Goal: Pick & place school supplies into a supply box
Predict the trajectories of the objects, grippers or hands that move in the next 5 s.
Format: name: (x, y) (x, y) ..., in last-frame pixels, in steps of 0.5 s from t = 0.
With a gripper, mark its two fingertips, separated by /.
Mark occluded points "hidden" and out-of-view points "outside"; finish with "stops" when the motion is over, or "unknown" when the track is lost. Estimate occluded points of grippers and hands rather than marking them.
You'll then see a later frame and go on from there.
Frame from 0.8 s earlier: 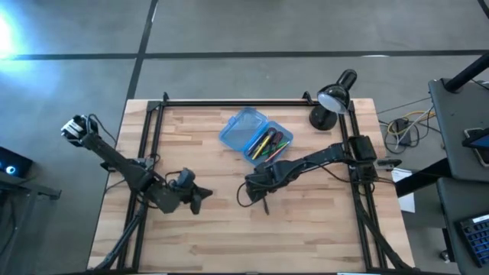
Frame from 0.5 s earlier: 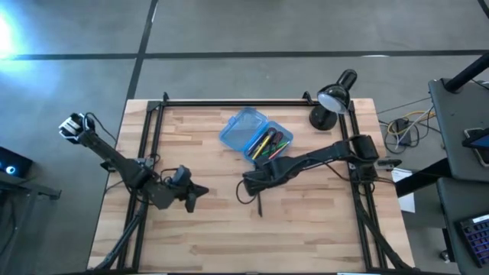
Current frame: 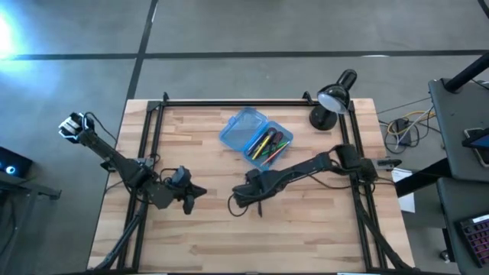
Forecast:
black pen: (259, 202) (259, 202) hidden hidden hidden hidden (271, 152) stops
robot's left gripper: (207, 192)/(207, 192) (205, 191)/(205, 191) (201, 187)/(201, 187) (200, 180)/(200, 180) (200, 175)/(200, 175) (199, 164)/(199, 164) (207, 180)/(207, 181) (196, 168)/(195, 169) (180, 155)/(180, 155) (184, 156)/(183, 157) (191, 163)/(191, 164)
robot's right gripper: (252, 194)/(259, 191) (258, 197)/(262, 195) (260, 185)/(260, 184) (262, 151)/(262, 150) (265, 145)/(265, 145) (263, 143)/(261, 136) (276, 124)/(281, 117) (303, 154)/(301, 147) (331, 146)/(331, 140) (333, 153)/(333, 147) (324, 146)/(322, 141)

